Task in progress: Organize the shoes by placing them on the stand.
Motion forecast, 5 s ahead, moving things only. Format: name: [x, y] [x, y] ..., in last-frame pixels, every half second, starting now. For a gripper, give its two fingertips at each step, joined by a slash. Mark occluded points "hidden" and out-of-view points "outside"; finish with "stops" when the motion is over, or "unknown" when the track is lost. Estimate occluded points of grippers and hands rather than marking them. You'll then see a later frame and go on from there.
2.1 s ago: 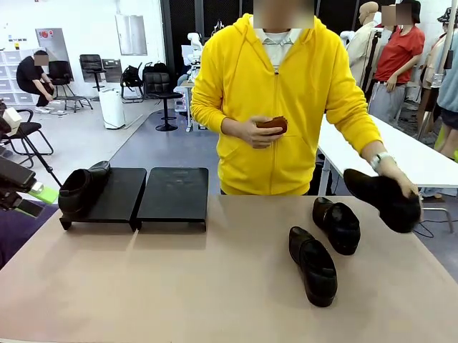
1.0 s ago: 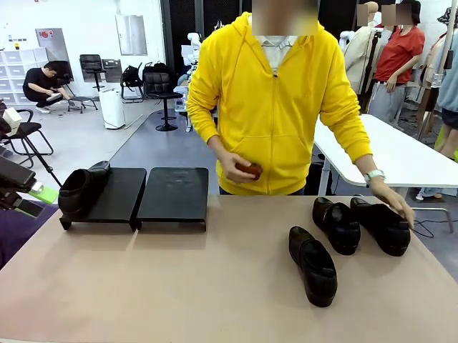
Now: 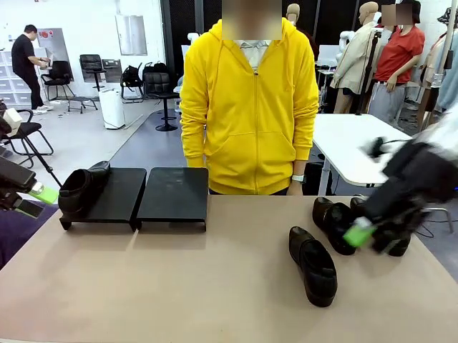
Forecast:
black leather shoe: [313, 266] [313, 266] [313, 266] [313, 266] [313, 266] [313, 266] [313, 266] [313, 266] [313, 263] [278, 270] [249, 268]
robot's right gripper: [377, 252]/[354, 242] [311, 251]/[284, 253] [325, 241]/[298, 245] [319, 253]/[290, 257] [319, 252]/[287, 254] [317, 258]/[285, 260] [311, 262]/[288, 264] [304, 262]/[296, 263] [301, 259]/[299, 259] [275, 264]/[273, 263] [212, 260]/[210, 260]

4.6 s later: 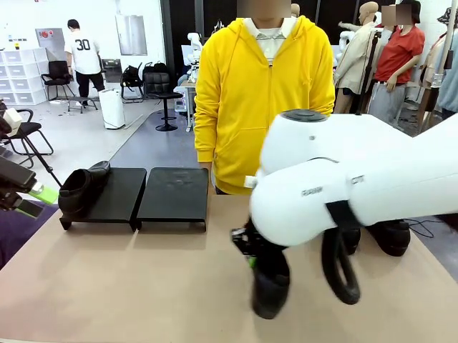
black leather shoe: [270, 272] [244, 267] [223, 263] stops
robot's left gripper: [54, 200]/[40, 212] [53, 200]/[40, 212] [53, 200]/[40, 212] [53, 200]/[40, 212] [53, 200]/[40, 212] [53, 200]/[40, 212] [53, 200]/[40, 212] [53, 200]/[40, 212] [53, 200]/[40, 212] [53, 200]/[40, 212] [154, 204]/[122, 216]
robot's right gripper: [259, 264]/[257, 264] [210, 260]/[208, 260] [211, 256]/[209, 256] [211, 257]/[209, 256] [212, 262]/[198, 259] [240, 218]/[207, 212] [358, 199]/[332, 172] [450, 239]/[434, 201] [446, 235]/[428, 198] stops

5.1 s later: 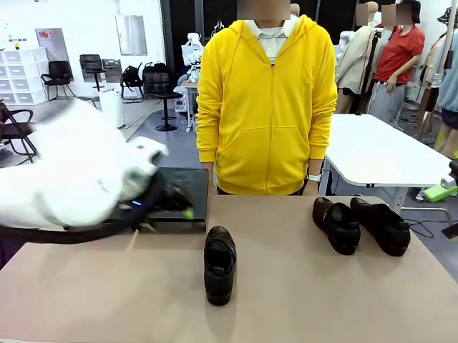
black leather shoe: [220, 265] [220, 265] [220, 265] [220, 265] [220, 265] [220, 265] [220, 265] [210, 258] [156, 225] [102, 192] [105, 197]
robot's left gripper: [180, 212]/[147, 223] [204, 226]/[171, 232] [208, 236]/[174, 241] [212, 251]/[176, 255] [214, 254]/[180, 261] [211, 258]/[187, 263] [206, 260]/[199, 261] [210, 258]/[208, 258] [185, 222]/[183, 222] [86, 192]/[84, 192] [89, 195]/[87, 195]

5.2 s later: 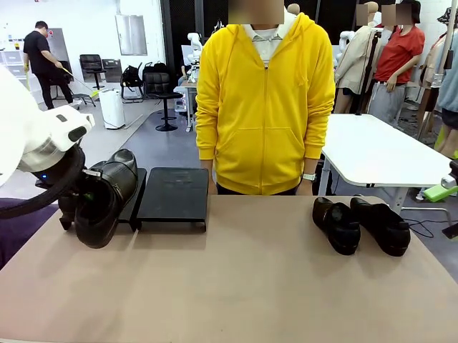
black leather shoe: [106, 199] [104, 171] [109, 175] [113, 179] [117, 183] [119, 187] stops
robot's left gripper: [89, 196]/[87, 196] [89, 171]/[87, 171] [102, 177]/[101, 177] [101, 177]/[100, 177] [106, 181]/[103, 182] [115, 172]/[99, 175] [123, 152]/[96, 156] [125, 163]/[103, 171] [44, 181]/[29, 200] [29, 178]/[15, 201] [33, 178]/[19, 200]

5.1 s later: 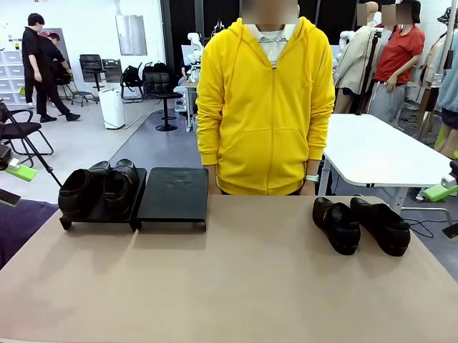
black leather shoe: [338, 225] [338, 225] [338, 225] [338, 225] [338, 225] [338, 225] [338, 225] [338, 225] [338, 223] [351, 221] [364, 226]
robot's right gripper: [447, 235]/[429, 198] [446, 236]/[427, 199] [377, 225]/[345, 211] [386, 223]/[355, 214] [383, 217]/[353, 209] [375, 215]/[347, 209] [370, 223]/[345, 217] [361, 225]/[349, 222] [354, 224]/[353, 224] [363, 215]/[362, 215] [388, 228]/[386, 228]

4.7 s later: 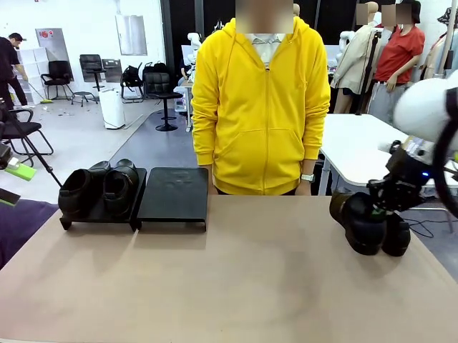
black leather shoe: [359, 221] [367, 230] [311, 243] [255, 257] [232, 265] stops
robot's right gripper: [377, 219]/[376, 218] [388, 230]/[386, 229] [359, 242]/[358, 241] [269, 262]/[267, 262] [244, 268]/[243, 267] [249, 269]/[240, 266] [268, 248]/[243, 238] [404, 246]/[374, 223] outside/[434, 207] [455, 242]/[427, 210] [456, 242]/[429, 210]

